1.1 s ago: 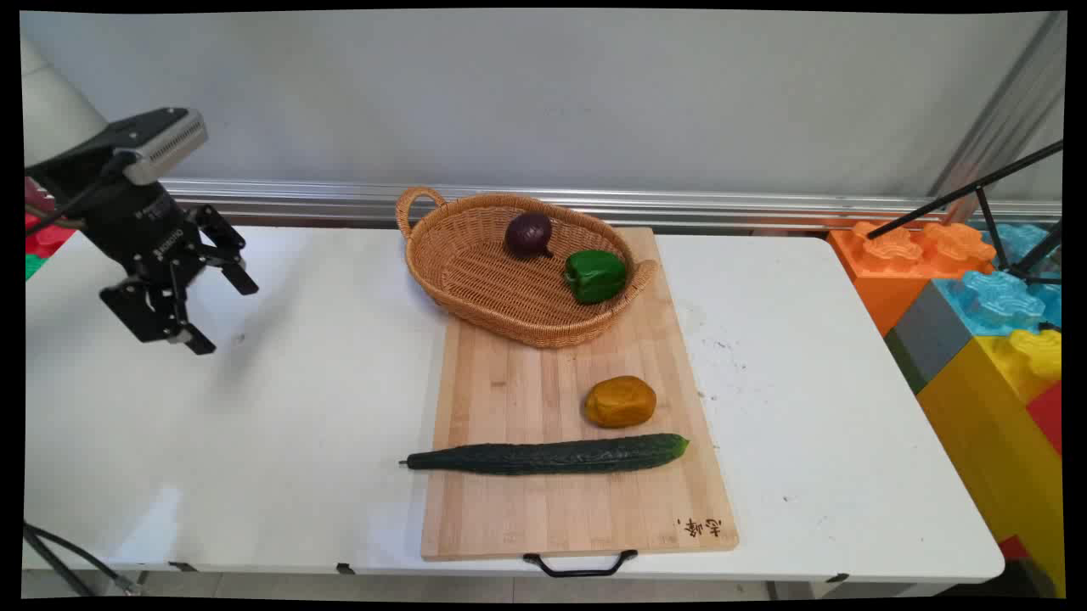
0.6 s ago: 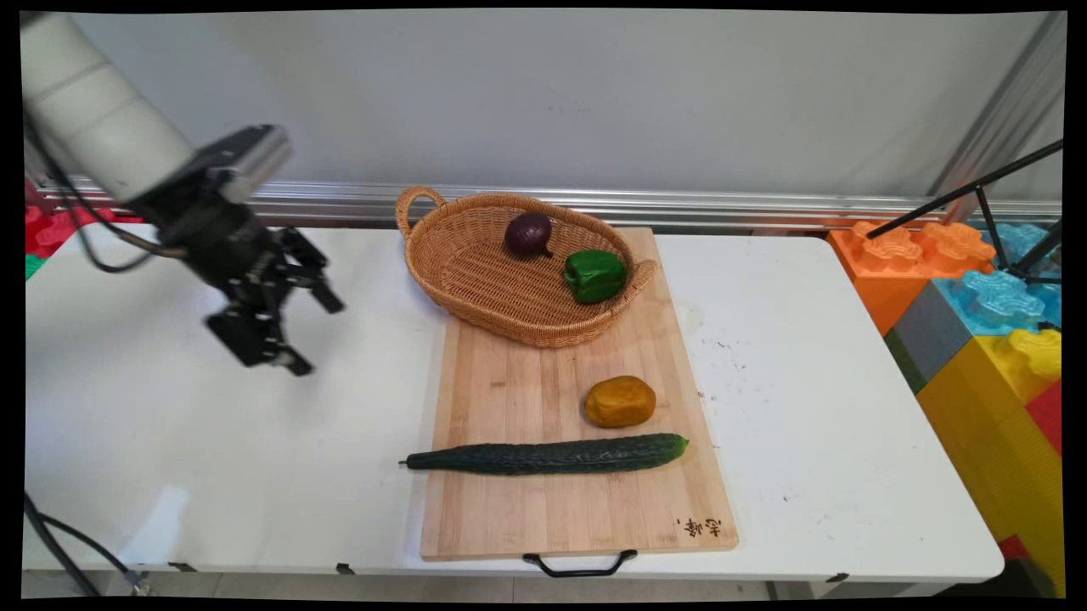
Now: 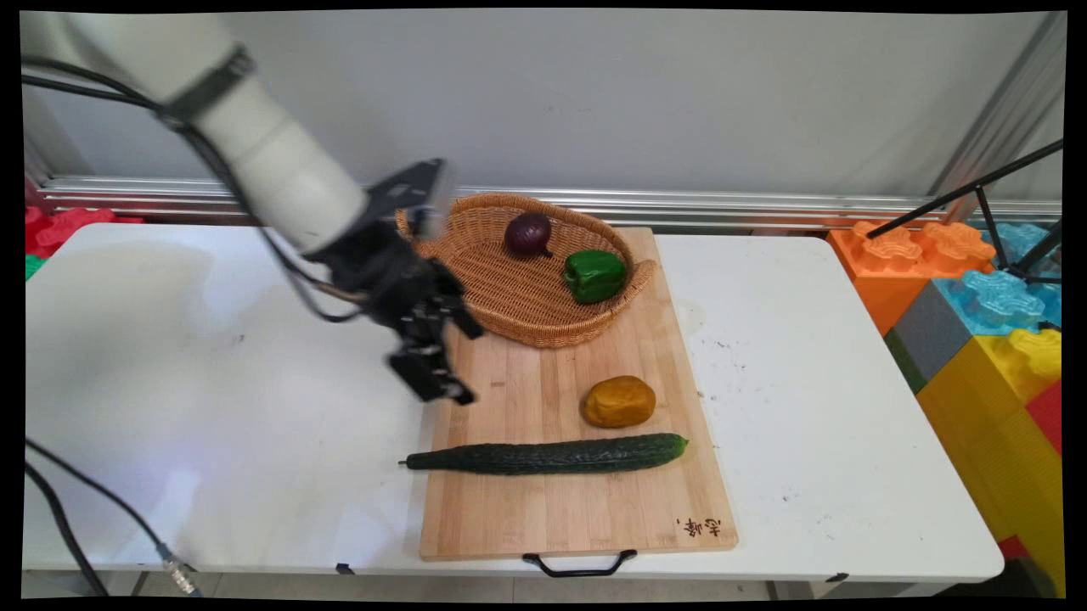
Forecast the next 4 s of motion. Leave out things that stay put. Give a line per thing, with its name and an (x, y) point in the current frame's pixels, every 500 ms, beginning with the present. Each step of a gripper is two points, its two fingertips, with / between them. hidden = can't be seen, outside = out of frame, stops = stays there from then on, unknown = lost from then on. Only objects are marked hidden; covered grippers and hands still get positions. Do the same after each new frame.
yellow-brown potato: (618, 402) (618, 402) (618, 402) (618, 402) (619, 394) (609, 332) (551, 249) (517, 255) (483, 261)
robot gripper: (467, 401)/(477, 333) (563, 408)/(556, 342) (606, 417)/(589, 355) (617, 422)/(600, 369) (624, 409)/(610, 373) (614, 346)/(602, 312) (555, 261)/(548, 228) (524, 260)/(517, 233) (492, 258)/(486, 238)

